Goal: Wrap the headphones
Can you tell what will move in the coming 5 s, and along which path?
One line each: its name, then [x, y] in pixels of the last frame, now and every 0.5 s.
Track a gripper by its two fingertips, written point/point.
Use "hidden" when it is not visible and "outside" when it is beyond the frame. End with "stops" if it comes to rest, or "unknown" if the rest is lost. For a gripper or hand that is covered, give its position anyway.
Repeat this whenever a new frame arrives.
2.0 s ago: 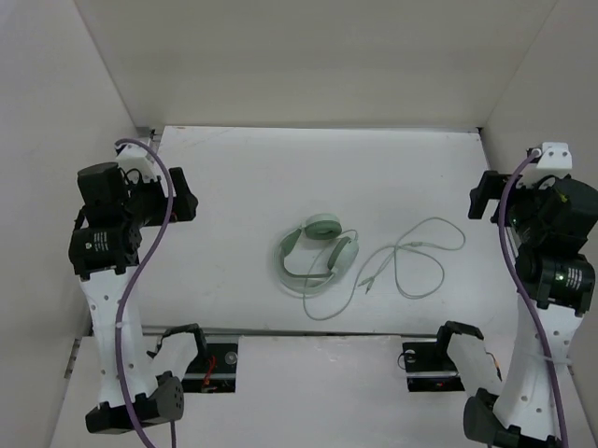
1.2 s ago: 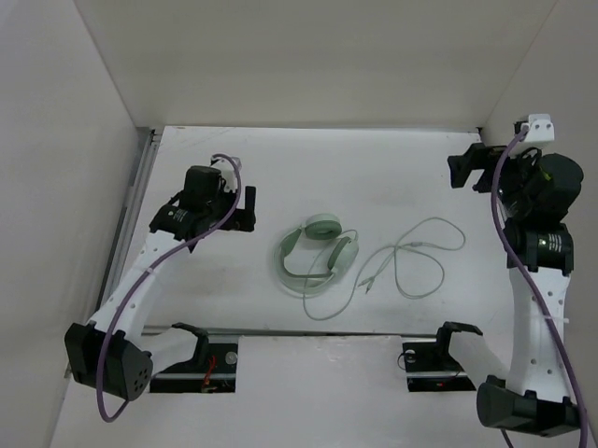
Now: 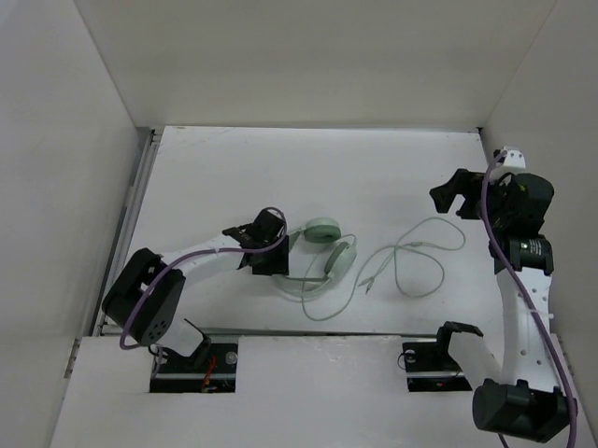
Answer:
mint green headphones: [315, 257] [305, 236] [307, 200] [288, 116] [266, 100] [242, 75] [203, 50] [225, 71] [257, 118] [288, 157] [322, 202]
mint green headphone cable: [392, 264] [392, 265] [392, 260] [392, 238] [381, 235] [378, 227] [359, 221] [371, 214] [394, 225] [384, 240] [388, 246]
robot's left gripper: [272, 272]/[286, 272] [265, 237]/[268, 238] [276, 174]/[279, 175] [236, 94]/[240, 95] [208, 88]/[212, 88] [185, 70]/[189, 69] [149, 50]/[152, 48] [171, 82]/[174, 80] [199, 121]/[203, 120] [239, 141]/[243, 142] [278, 169]/[281, 171]
robot's right gripper: [432, 189]/[463, 192] [432, 192]/[463, 194] [406, 201]/[438, 190] [352, 192]/[379, 169] [299, 145]/[331, 123] [281, 147]/[309, 128] [277, 215]/[283, 205] [327, 171]/[335, 161] [392, 113]/[395, 101] [320, 161]/[321, 152] [343, 136]/[344, 126]

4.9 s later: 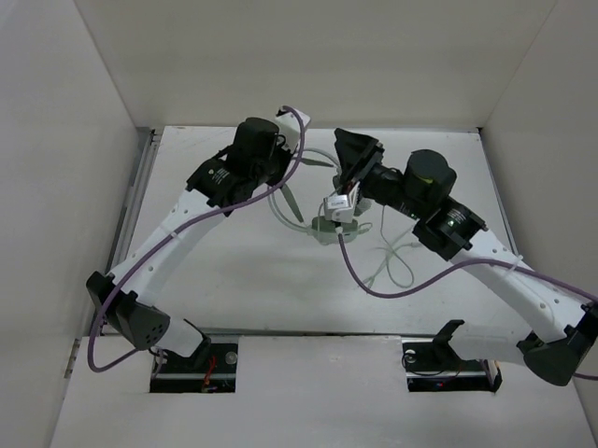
mint green headphones: [320, 198] [333, 222] [343, 226] [353, 219] [359, 201] [355, 150] [347, 105] [339, 82] [314, 53] [277, 44] [279, 103]
mint green headphone cable: [389, 247] [386, 240] [392, 235] [397, 232] [401, 229] [394, 210] [374, 194] [357, 186] [344, 175] [320, 166] [331, 177]
robot's left gripper: [280, 163]/[283, 165] [293, 179]/[296, 182] [309, 179]/[311, 182] [315, 175]/[318, 179] [317, 154]/[320, 157] [314, 119]/[317, 120] [300, 79]/[303, 80] [292, 63]/[295, 63] [267, 47]/[270, 46] [213, 43]/[217, 42] [212, 90]/[217, 89]
robot's right gripper: [333, 143]/[333, 132] [355, 135]/[357, 123] [363, 133]/[370, 119] [371, 129]/[380, 115] [364, 138]/[373, 125] [351, 146]/[361, 131] [332, 183]/[339, 173] [312, 216]/[315, 206] [291, 254]/[290, 245] [289, 252]/[289, 252] [298, 185]/[298, 185]

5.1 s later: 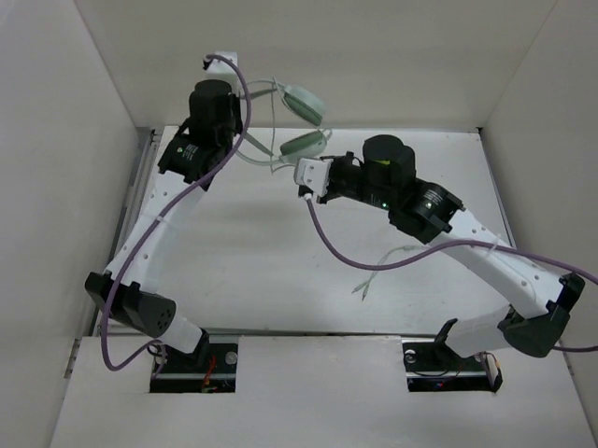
mint green headphones: [282, 122] [304, 169] [321, 207] [334, 178] [350, 137] [361, 107] [375, 84] [344, 44] [310, 38] [308, 116] [317, 71]
mint green headphone cable: [336, 182] [369, 196] [374, 205] [361, 192] [348, 178] [349, 162] [349, 153] [327, 150] [307, 155] [337, 163] [324, 150]
robot's left gripper: [225, 109]/[230, 109] [256, 138]/[260, 140] [284, 160]/[288, 163] [299, 112]/[302, 115] [298, 83]/[302, 85] [314, 62]/[318, 64] [314, 34]/[318, 36] outside [233, 1]/[238, 3] [255, 73]/[259, 75] [249, 39]/[254, 40]
robot's right gripper: [304, 162]/[304, 162] [362, 95]/[362, 95] [384, 84]/[385, 82] [343, 142]/[344, 141] [321, 159]/[322, 159] [312, 177]/[312, 176] [302, 199]/[302, 199] [285, 236]/[284, 235] [292, 226]/[292, 226] [331, 169]/[331, 169] [309, 200]/[309, 200]

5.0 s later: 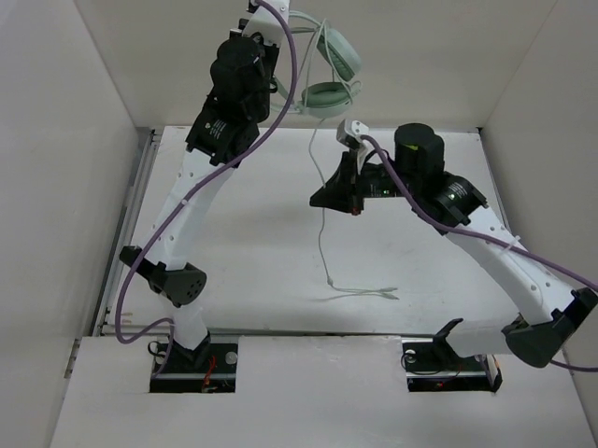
mint green headphones: [318, 69] [327, 89] [322, 143] [330, 102] [330, 113] [311, 137] [303, 147] [313, 161] [329, 147] [342, 150] [353, 164]
mint green headphone cable: [323, 149] [325, 159] [334, 182] [333, 154] [322, 164] [325, 167] [332, 168] [343, 172] [351, 166] [352, 170] [358, 182]
robot's left gripper: [249, 39]/[254, 40] [267, 62]/[271, 63] [282, 112]/[286, 114] [273, 79]/[278, 80] [273, 97]/[277, 98] [268, 127]/[272, 128] [249, 122]/[253, 123] [267, 129]/[271, 131] [281, 112]/[285, 115] [294, 106]/[298, 109] [311, 110]/[314, 112]
robot's right gripper: [309, 200]/[309, 200] [287, 199]/[287, 199] [308, 159]/[308, 159] [306, 170]/[306, 170] [290, 172]/[290, 172] [320, 134]/[320, 134] [352, 112]/[352, 112] [367, 98]/[367, 98] [370, 96]/[370, 96] [348, 115]/[350, 113] [346, 128]/[347, 125]

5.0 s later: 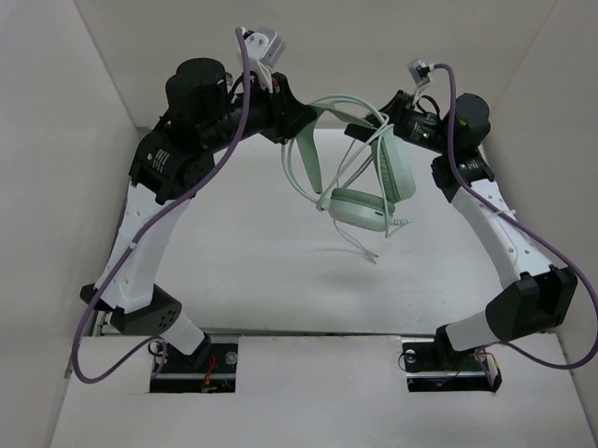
mint green headphones: [353, 164] [354, 146] [360, 124] [333, 91] [304, 68] [282, 63] [280, 77] [291, 112] [294, 163] [299, 182] [305, 191]
mint green headphone cable: [358, 183] [356, 168] [359, 149] [344, 124] [321, 109] [305, 102] [299, 110] [304, 135] [309, 170] [316, 186] [322, 194]
robot's left gripper: [311, 109]/[315, 111] [308, 97]/[311, 98] [311, 77]/[315, 78] [278, 56]/[282, 56] [236, 38]/[240, 37] [217, 47]/[221, 46] [221, 62]/[225, 61] [233, 86]/[237, 85] [253, 138]/[257, 139] [259, 150]/[262, 151] [271, 159]/[275, 161]
robot's right gripper: [345, 128]/[347, 126] [342, 134]/[343, 133] [327, 152]/[326, 150] [306, 198]/[306, 197] [300, 211]/[300, 210] [291, 222]/[291, 222] [285, 217]/[285, 217] [279, 236]/[279, 236] [302, 187]/[302, 187] [319, 169]/[319, 169] [327, 160]/[327, 158]

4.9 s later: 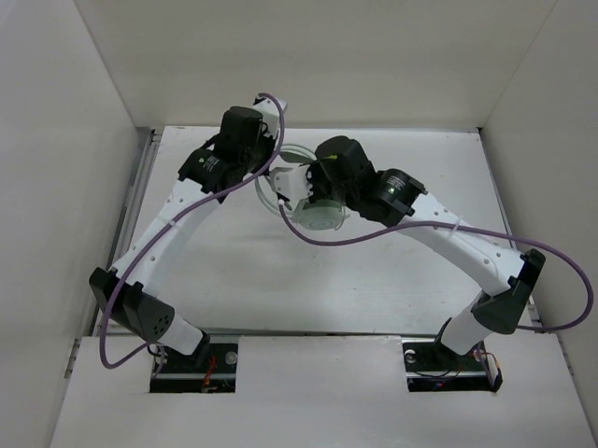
mint green headphones: [304, 189] [314, 201] [320, 210] [328, 216] [333, 223] [331, 233] [325, 241] [320, 241] [313, 222] [317, 199] [316, 191]
mint green headphone cable: [320, 192] [333, 202] [344, 208] [347, 211] [349, 218] [346, 227] [340, 238] [335, 240] [328, 220] [330, 197] [331, 186]
robot's left gripper: [265, 156]/[269, 158] [276, 164]/[280, 165] [282, 175]/[285, 176] [288, 182]/[291, 183] [293, 190]/[296, 192] [292, 198]/[295, 200] [293, 199]/[295, 201] [289, 199]/[292, 201] [276, 188]/[279, 189] [277, 177]/[280, 178] [275, 180]/[278, 180]
robot's right gripper: [324, 160]/[324, 160] [333, 170]/[332, 163] [341, 178]/[341, 171] [344, 182]/[343, 174] [343, 190]/[342, 180] [347, 192]/[346, 180] [353, 211]/[352, 199] [353, 216]/[352, 202] [365, 202]/[367, 188] [401, 181]/[411, 170] [434, 183]/[449, 176]

